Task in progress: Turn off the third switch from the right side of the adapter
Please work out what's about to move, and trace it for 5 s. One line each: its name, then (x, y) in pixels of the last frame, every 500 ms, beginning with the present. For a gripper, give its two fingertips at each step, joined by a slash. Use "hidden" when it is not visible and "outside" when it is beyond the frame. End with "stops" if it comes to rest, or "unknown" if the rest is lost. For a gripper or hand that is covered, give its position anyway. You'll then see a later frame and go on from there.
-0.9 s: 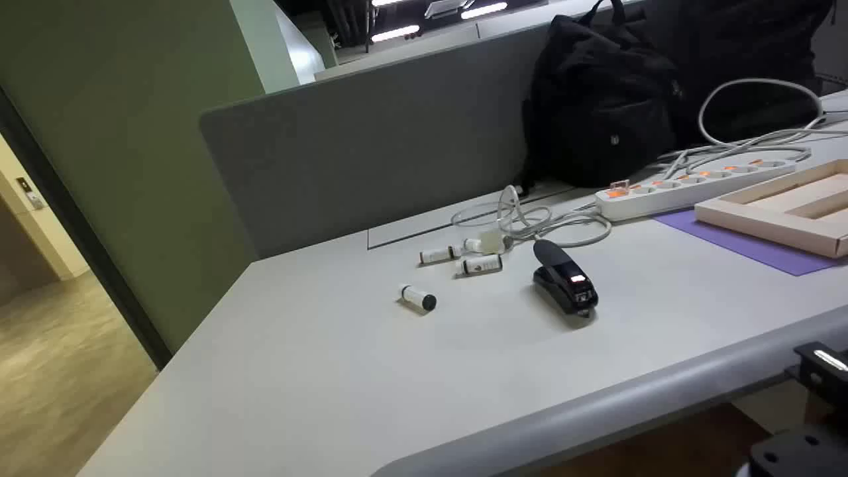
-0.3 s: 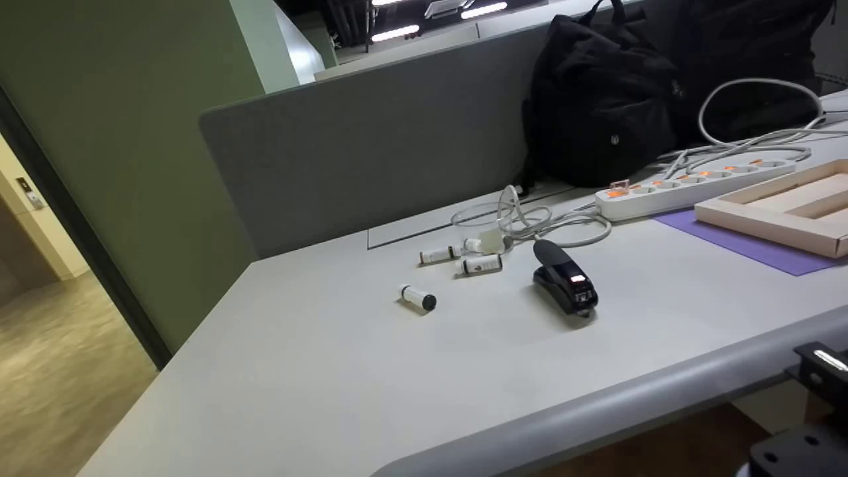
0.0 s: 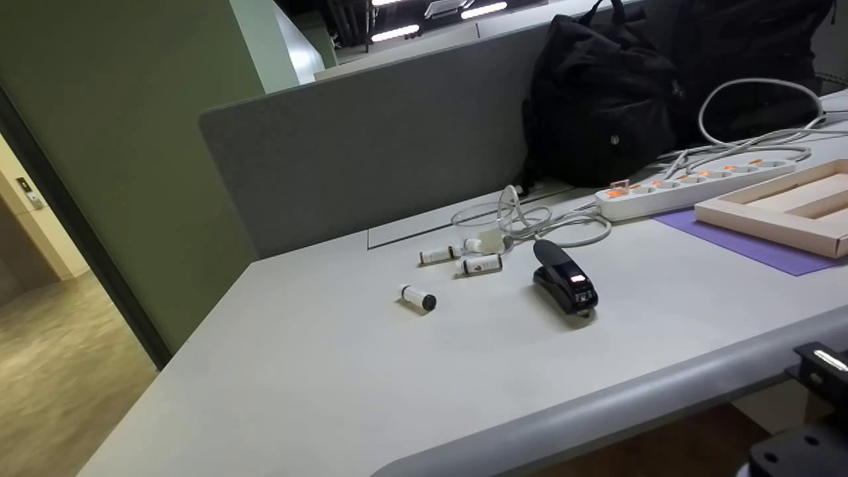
black robot gripper: outside outside (726, 42)/(731, 45) (726, 53)/(731, 55) (727, 85)/(733, 87) (728, 115)/(733, 117) (729, 144)/(733, 146) (719, 162)/(723, 163) (707, 169)/(711, 170) (698, 173)/(702, 174) (692, 158)/(696, 159)

